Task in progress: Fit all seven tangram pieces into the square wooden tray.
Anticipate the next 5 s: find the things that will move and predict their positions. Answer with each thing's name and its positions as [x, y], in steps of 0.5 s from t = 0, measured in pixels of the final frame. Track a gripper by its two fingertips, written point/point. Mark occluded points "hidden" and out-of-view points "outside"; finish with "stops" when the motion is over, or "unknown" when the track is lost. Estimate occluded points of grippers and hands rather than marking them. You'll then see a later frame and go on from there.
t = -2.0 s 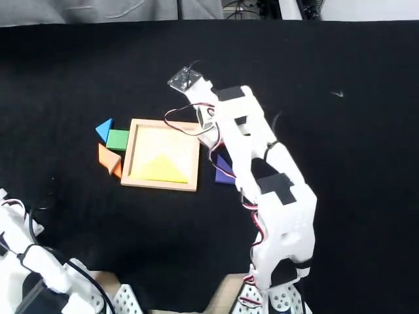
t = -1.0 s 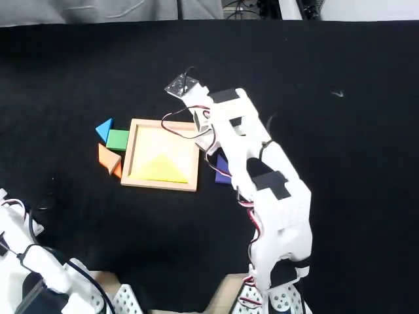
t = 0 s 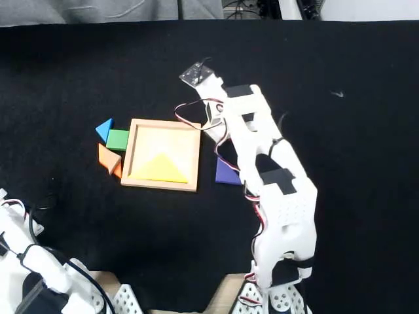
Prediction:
red large triangle: hidden [227, 118] [235, 114] [235, 113] [224, 118] [193, 131] [153, 142] [144, 145] stops
right gripper: [219, 128]/[234, 118] [222, 124]/[236, 114] [230, 120]/[245, 111] [230, 119]/[244, 109] [218, 122]/[234, 115] [185, 132]/[204, 131] [144, 140]/[165, 145] [136, 143]/[157, 147] [134, 145]/[158, 149] [144, 138]/[169, 139] [150, 129]/[172, 128]

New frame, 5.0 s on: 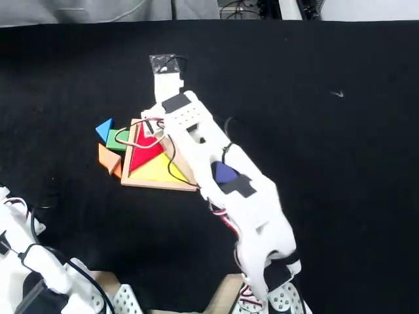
purple medium triangle: [227, 173] [227, 173] [227, 173] [227, 173] [227, 173] [227, 173] hidden hidden hidden [228, 168] [232, 165]
right gripper: [150, 129]/[172, 128] [136, 133]/[156, 129] [140, 123]/[160, 118] [185, 118]/[206, 112] [224, 138]/[246, 131] [215, 176]/[234, 164] [210, 182]/[229, 169] [214, 177]/[233, 165] [218, 171]/[236, 160] [221, 170]/[237, 160] [225, 167]/[239, 157]

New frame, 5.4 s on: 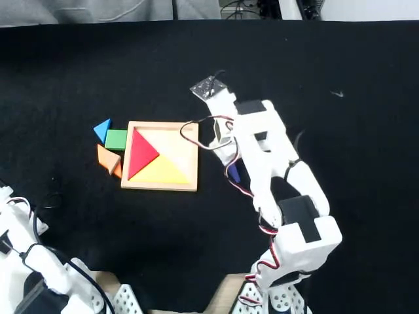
purple medium triangle: [236, 163] [212, 146] [189, 140] [184, 140] [181, 141] [181, 141] [181, 141] [181, 141] hidden [185, 135] [185, 135]
right gripper: [228, 164]/[241, 156] [204, 148]/[217, 139] [180, 144]/[193, 134] [175, 144]/[189, 134] [181, 134]/[195, 125] [177, 138]/[189, 130] [176, 141]/[187, 133] [179, 136]/[190, 128] [176, 140]/[187, 133] [149, 142]/[160, 134] [113, 161]/[127, 147]

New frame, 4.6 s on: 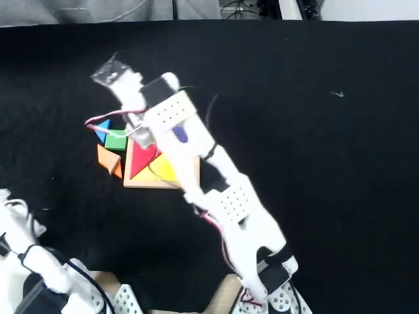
orange parallelogram: [111, 162] [111, 162] hidden hidden hidden [112, 160] [113, 155] [141, 147] [188, 137] [232, 136] [249, 148]
right gripper: [143, 143]/[154, 134] [106, 166]/[120, 150] [104, 167]/[120, 150] [103, 167]/[120, 150] [106, 166]/[118, 155] [107, 164]/[118, 153] [108, 159]/[119, 149] [137, 151]/[148, 141] [183, 140]/[196, 132] [226, 140]/[239, 133] [244, 150]/[257, 143]

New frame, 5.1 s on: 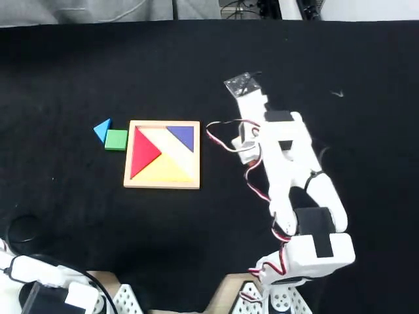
orange parallelogram: [252, 150] hidden [249, 152] [249, 150] [249, 146] [249, 145] [250, 143] [251, 137] [208, 145] [186, 152] [182, 154]
right gripper: [246, 152]/[259, 145] [241, 161]/[254, 153] [240, 158]/[256, 149] [242, 154]/[258, 144] [242, 149]/[258, 139] [243, 149]/[256, 139] [246, 148]/[257, 138] [247, 143]/[257, 132] [202, 148]/[215, 143] [180, 152]/[193, 151] [176, 154]/[190, 153]

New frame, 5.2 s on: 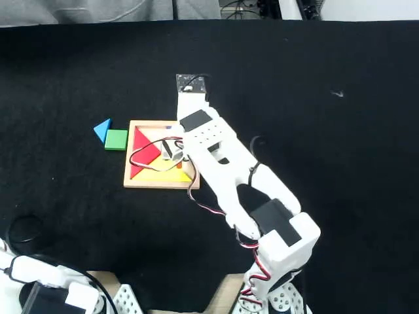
orange parallelogram: [182, 154] [182, 154] [182, 154] [182, 155] [182, 155] [182, 156] [183, 158] [184, 160] [185, 160] stops
right gripper: [175, 154]/[189, 153] [175, 154]/[190, 153] [174, 154]/[190, 154] [177, 146]/[194, 145] [184, 145]/[198, 142] [182, 148]/[194, 144] [173, 148]/[186, 144] [172, 149]/[184, 144] [198, 154]/[212, 148] [224, 158]/[239, 152] [240, 160]/[255, 154]

